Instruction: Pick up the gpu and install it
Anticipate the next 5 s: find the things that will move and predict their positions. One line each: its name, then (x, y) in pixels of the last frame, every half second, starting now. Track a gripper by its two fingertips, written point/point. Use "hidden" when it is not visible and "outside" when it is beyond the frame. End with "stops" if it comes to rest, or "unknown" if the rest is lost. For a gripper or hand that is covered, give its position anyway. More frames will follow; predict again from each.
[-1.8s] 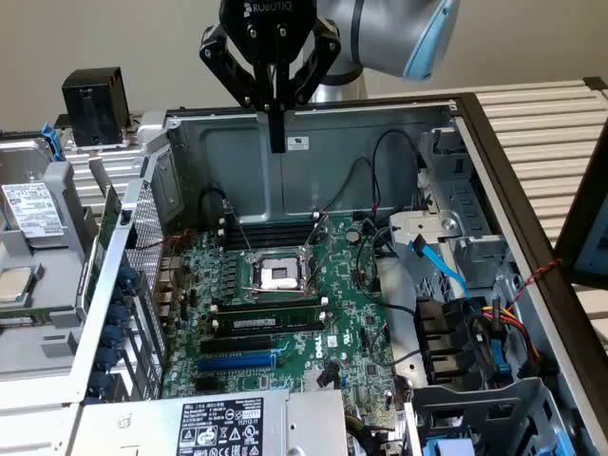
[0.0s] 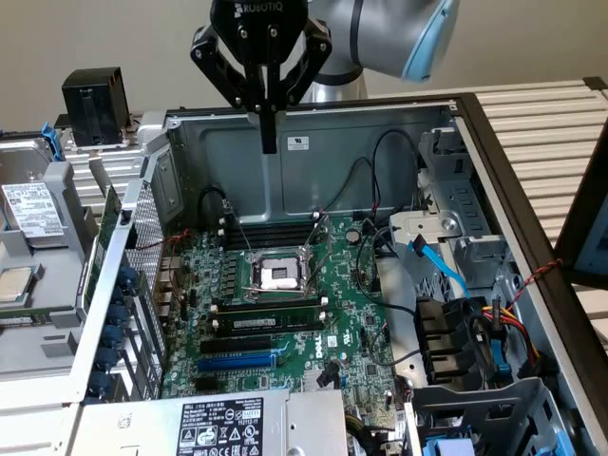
black two-finger gripper: (266, 153)/(274, 153) (246, 155)/(254, 155) (226, 156)/(234, 156) (205, 158)/(212, 158) (178, 161)/(185, 160) (155, 162)/(163, 161) (132, 164)/(140, 163) (109, 165)/(117, 164) (92, 163)/(100, 162) (78, 160)/(86, 158) (60, 160)/(68, 158)

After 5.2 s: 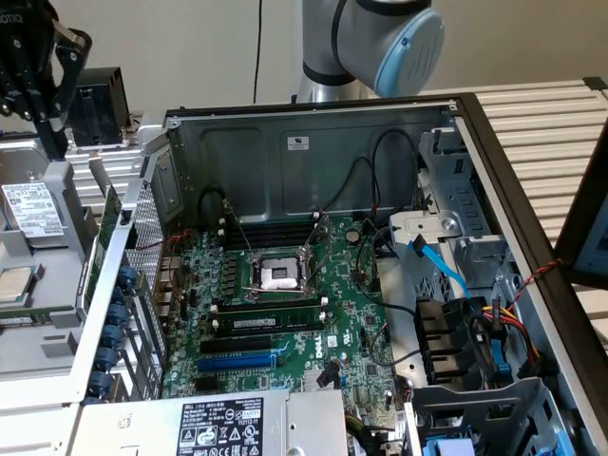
black two-finger gripper: (53, 160)/(61, 158) (35, 157)/(43, 155) (17, 154)/(24, 153) (6, 152)/(13, 151) (6, 152)/(13, 151) (6, 154)/(14, 153) (7, 156)/(15, 155) (8, 157)/(16, 157) (9, 162)/(19, 160) (10, 169)/(27, 167) (10, 177)/(35, 173)

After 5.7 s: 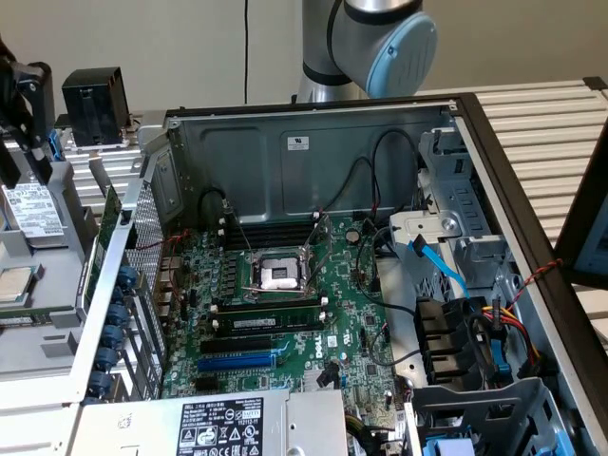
black two-finger gripper: (11, 187)/(46, 182) (15, 191)/(51, 186) (20, 196)/(56, 190) (25, 200)/(60, 194) (28, 207)/(64, 200) (30, 216)/(67, 209) (37, 221)/(73, 214) (44, 228)/(79, 221) (50, 235)/(84, 229) (55, 244)/(89, 237) (64, 250)/(97, 244)

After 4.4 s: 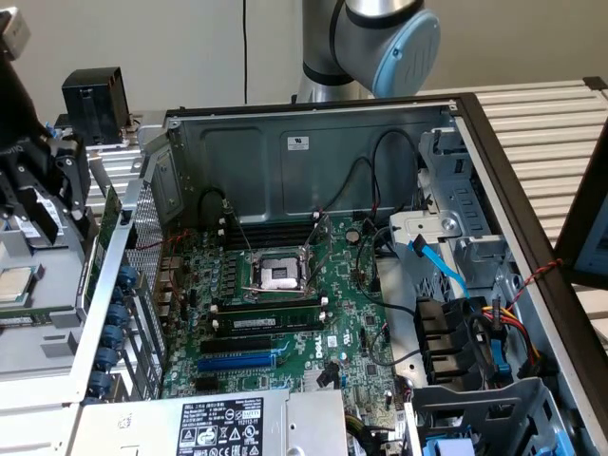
black two-finger gripper: (53, 242)/(87, 236) (62, 249)/(95, 242) (68, 253)/(101, 247) (73, 255)/(105, 249) (74, 258)/(104, 253) (74, 261)/(103, 256) (75, 265)/(103, 260) (78, 270)/(103, 265) (80, 273)/(102, 268) stops

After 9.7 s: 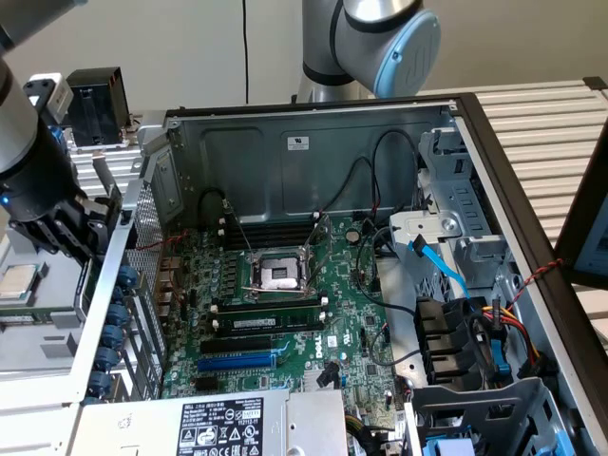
black two-finger gripper: (85, 268)/(95, 266) (84, 264)/(93, 262) (82, 260)/(92, 258) (80, 257)/(90, 255) (78, 254)/(87, 252) (76, 256)/(86, 255) (76, 260)/(85, 259) stops

